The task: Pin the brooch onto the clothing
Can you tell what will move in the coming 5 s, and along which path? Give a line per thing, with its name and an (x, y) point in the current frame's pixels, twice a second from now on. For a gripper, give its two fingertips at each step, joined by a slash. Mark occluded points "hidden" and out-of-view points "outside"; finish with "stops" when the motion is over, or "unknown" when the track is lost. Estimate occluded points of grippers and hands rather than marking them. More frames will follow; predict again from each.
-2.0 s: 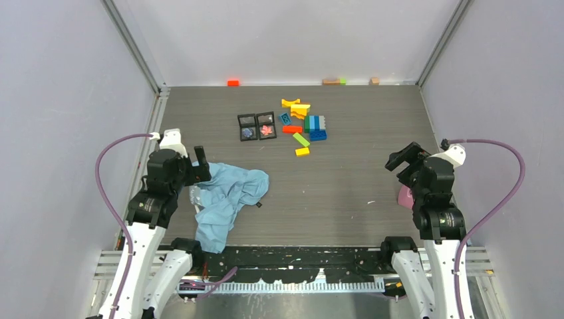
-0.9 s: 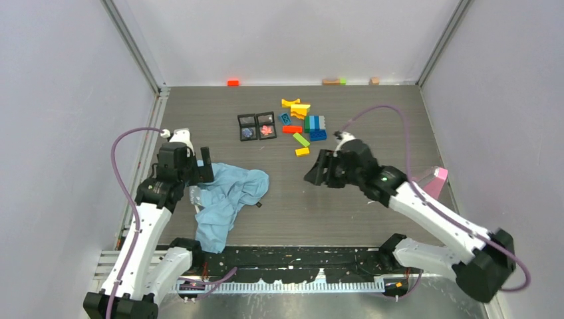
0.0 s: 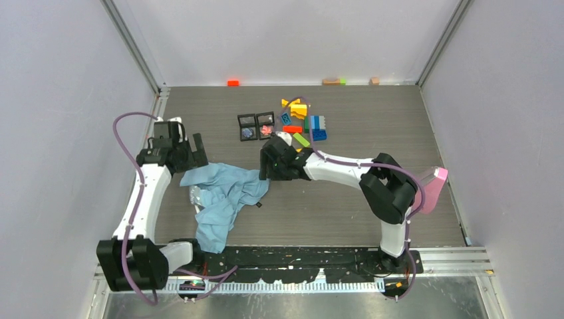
light blue T-shirt: (224, 199) (224, 199) (224, 199) (227, 193) (253, 172) (280, 151) (280, 146) (257, 109) (277, 156) (278, 173) (279, 189)
robot's left gripper: (179, 169)/(205, 162) (186, 164)/(211, 158) (192, 169)/(210, 165) (197, 159)/(197, 159) (180, 88)/(181, 88) (160, 79)/(161, 79) (180, 72)/(180, 72) (163, 52)/(164, 52) (220, 163)/(221, 163) (234, 195)/(242, 209) (243, 196)/(258, 196)
robot's right gripper: (261, 176)/(276, 177) (259, 179)/(273, 179) (258, 178)/(264, 178) (276, 157)/(276, 157) (316, 95)/(316, 95) (362, 79)/(362, 79) (336, 78)/(336, 78) (318, 45)/(318, 45) (334, 142)/(336, 142) (347, 159)/(371, 165) (338, 179)/(361, 185)

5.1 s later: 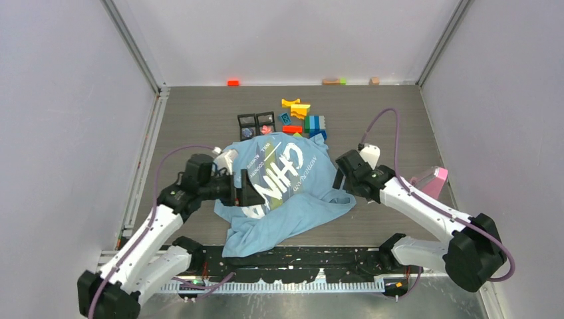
light blue T-shirt: (279, 191) (279, 191) (279, 191) (279, 190) (279, 189) (280, 189) (281, 189) (281, 189) (287, 187) (300, 183) (300, 183)
robot's left gripper: (249, 199)/(264, 200) (274, 200)/(293, 206) (284, 198)/(297, 206) (300, 213)/(300, 214) (329, 234)/(334, 241) (306, 203)/(325, 224) (211, 170)/(236, 164) (211, 183)/(232, 172) (211, 183)/(232, 172) (213, 194)/(231, 184) (217, 196)/(229, 189)
robot's right gripper: (341, 183)/(363, 190) (336, 185)/(357, 191) (332, 180)/(346, 183) (335, 176)/(335, 176) (325, 153)/(325, 153) (320, 142)/(335, 144) (333, 176)/(349, 181) (330, 203)/(347, 208) (353, 192)/(353, 192) (363, 165)/(382, 176) (296, 185)/(313, 184)

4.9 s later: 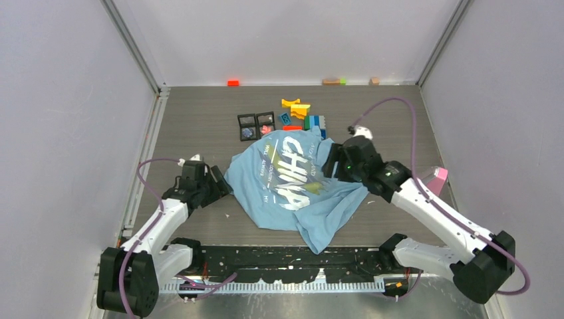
light blue T-shirt: (300, 183) (300, 183) (300, 183) (301, 183) (303, 183) (308, 180) (308, 180) (308, 180) (308, 180) (297, 179) (290, 176)
robot's left gripper: (216, 197)/(231, 189) (212, 192)/(223, 185) (213, 194)/(223, 188) (219, 192)/(229, 187) (228, 177)/(229, 177) (220, 165)/(235, 160) (229, 200)/(239, 195) (241, 190)/(248, 186) (244, 191)/(245, 190) (201, 155)/(202, 155) (191, 172)/(192, 172)
robot's right gripper: (323, 169)/(340, 172) (259, 198)/(275, 192) (253, 209)/(263, 204) (259, 209)/(259, 209) (263, 200)/(263, 200) (293, 179)/(293, 179) (288, 184)/(288, 184) (287, 184)/(287, 184) (286, 184)/(286, 184) (287, 175)/(305, 174) (282, 209)/(300, 205)

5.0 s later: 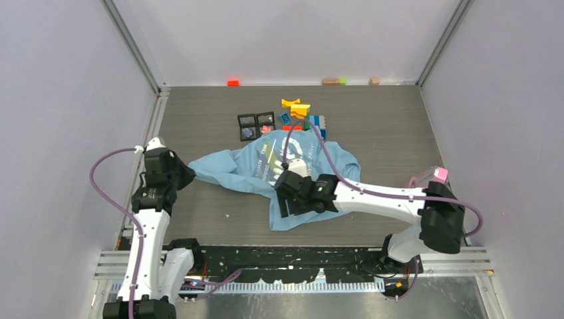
light blue T-shirt: (290, 176) (290, 176) (288, 175) (284, 153) (297, 119) (299, 146) (296, 141) (305, 114) (300, 159) (292, 182) (292, 182)
robot's left gripper: (191, 172)/(192, 171) (192, 175)/(192, 174) (191, 177)/(192, 176) (183, 149)/(184, 148) (144, 65)/(145, 64) (129, 73)/(130, 73) (180, 74)/(180, 73) (162, 54)/(163, 54) (192, 186)/(193, 185) (190, 204)/(211, 189) (201, 179)/(221, 167)
robot's right gripper: (284, 209)/(302, 204) (268, 191)/(282, 187) (289, 191)/(289, 191) (350, 140)/(350, 140) (425, 46)/(425, 46) (514, 55)/(514, 55) (400, 38)/(400, 38) (428, 13)/(428, 13) (375, 163)/(375, 163) (355, 176)/(375, 189) (326, 175)/(347, 181)

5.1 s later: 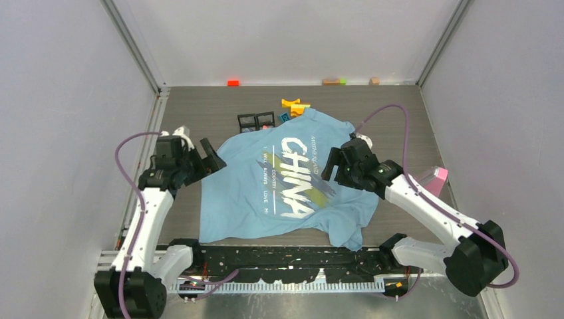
robot's left gripper: (204, 174)/(225, 164) (225, 155)/(246, 148) (219, 159)/(240, 152) (216, 161)/(234, 150) (214, 162)/(233, 151) (230, 137)/(248, 129) (236, 133)/(253, 128) (238, 135)/(252, 132) (241, 135)/(249, 133) stops
robot's right gripper: (323, 175)/(344, 181) (315, 184)/(335, 189) (321, 191)/(340, 199) (337, 211)/(357, 222) (336, 200)/(356, 211) (327, 187)/(347, 197) (324, 186)/(344, 196) stops

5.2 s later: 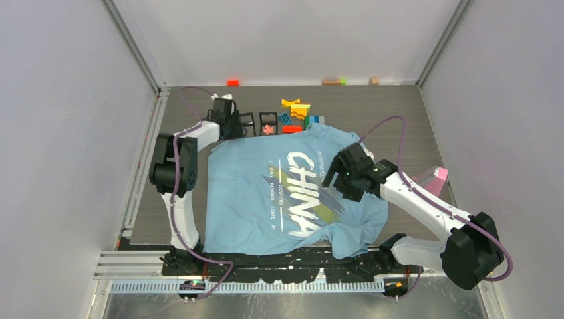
blue brooch: (244, 131) (242, 131) (241, 131) (242, 131) (242, 130) (250, 129) (261, 142) (269, 155) (274, 164) (275, 167) (276, 169)
robot's left gripper: (235, 135)/(242, 134) (234, 134)/(244, 131) (235, 132)/(241, 130) (237, 130)/(239, 130) (238, 130)/(239, 130) (246, 129)/(247, 129) (263, 156)/(263, 156) (267, 162)/(268, 162) (268, 164)/(268, 164) (268, 164)/(268, 165) (253, 160)/(264, 157)
robot's right gripper: (323, 186)/(342, 196) (322, 187)/(341, 197) (320, 188)/(340, 198) (320, 189)/(338, 198) (320, 189)/(339, 197) (311, 174)/(330, 177) (299, 168)/(307, 168) (282, 174)/(287, 174) (279, 169)/(283, 169) (278, 167)/(278, 167) (281, 172)/(281, 172)

